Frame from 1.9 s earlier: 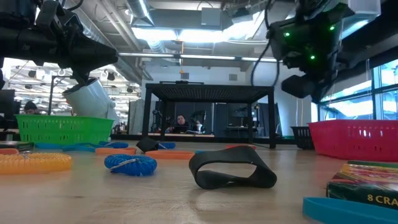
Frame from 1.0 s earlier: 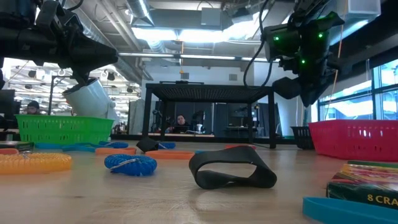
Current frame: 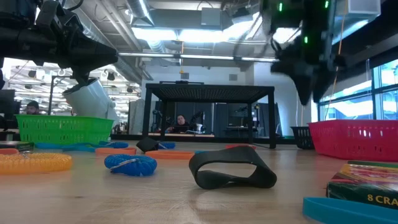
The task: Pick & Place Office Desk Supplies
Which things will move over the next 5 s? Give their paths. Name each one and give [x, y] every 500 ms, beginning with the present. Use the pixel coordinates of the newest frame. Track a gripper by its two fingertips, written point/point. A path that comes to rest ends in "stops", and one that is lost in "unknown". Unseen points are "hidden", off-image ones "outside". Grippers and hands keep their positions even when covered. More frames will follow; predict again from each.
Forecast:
wide black wristband: [233, 167] [233, 167] [233, 167] [233, 167] [233, 167] [233, 167] [233, 167] [233, 167] [235, 157] [207, 48] [195, 2]
robot's right gripper: [304, 105]/[315, 103] [255, 6]/[261, 27] [233, 48]/[232, 66] [210, 104]/[211, 121] [213, 103]/[220, 132] [222, 101]/[220, 124] [234, 173]/[228, 172] [229, 177]/[226, 173] [227, 177]/[227, 176] [185, 68]/[186, 69] outside

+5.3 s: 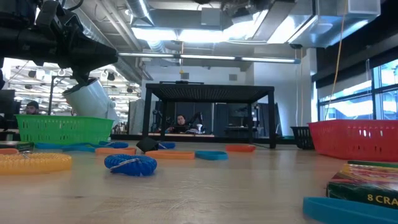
wide black wristband: hidden [297, 32] [303, 47] [315, 72] [326, 96] [331, 110] [331, 114] hidden hidden hidden hidden
robot's right gripper: outside [274, 33]/[275, 33] [302, 64]/[303, 64] [328, 97]/[329, 97] [329, 114]/[329, 113] [329, 121]/[331, 121] [327, 122]/[330, 121] [321, 123]/[335, 120] [317, 108]/[329, 104] [252, 38]/[261, 45] [217, 12]/[222, 27]

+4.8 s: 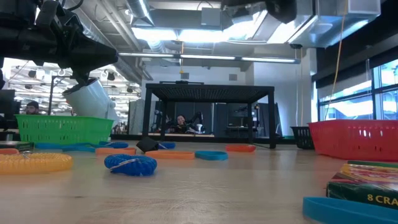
teal wristband: [211, 155] [211, 155] [211, 155] [212, 155] [215, 156] [217, 146] [212, 105] [203, 60] [211, 44] [250, 59] [292, 58]
robot's right gripper: outside/[226, 6] [218, 85]/[221, 91] [211, 148]/[214, 147] [216, 158]/[217, 156] [223, 159]/[223, 159] [216, 154]/[216, 154] [181, 57]/[181, 57] [185, 16]/[185, 16] [190, 31]/[190, 32] [243, 46]/[243, 46] [287, 54]/[287, 54]

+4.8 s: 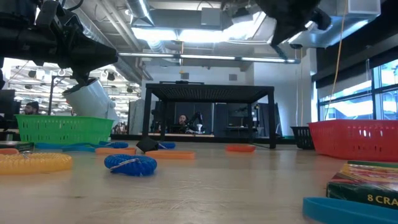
teal wristband: [280, 53] [310, 66] [317, 77] [325, 109] hidden hidden hidden hidden hidden hidden hidden
robot's right gripper: [273, 47]/[273, 47] [299, 62]/[300, 62] [304, 72]/[304, 72] [321, 111]/[322, 111] [323, 123]/[324, 122] [314, 124]/[327, 122] [313, 126]/[332, 124] [306, 113]/[322, 112] [313, 44]/[327, 61] outside outside

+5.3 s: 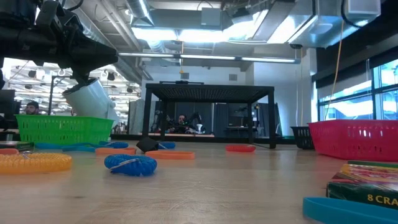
black binder clip: hidden hidden hidden hidden hidden hidden hidden [232, 28] [282, 52] [312, 75] [326, 110]
robot's right gripper: outside outside outside outside outside outside [201, 4]/[203, 4] [212, 26]/[214, 27] [282, 53]/[283, 52] [315, 78]/[316, 77] [320, 112]/[322, 111]

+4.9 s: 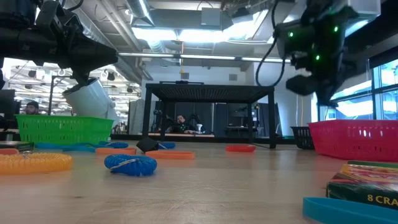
black binder clip: [328, 103] [322, 119] hidden hidden hidden hidden hidden hidden hidden hidden hidden
robot's right gripper: [322, 106]/[323, 105] [318, 120]/[320, 120] [317, 123]/[320, 122] [310, 125]/[327, 120] [318, 118]/[335, 113] [312, 79]/[327, 83] [369, 66]/[385, 80] outside outside outside outside

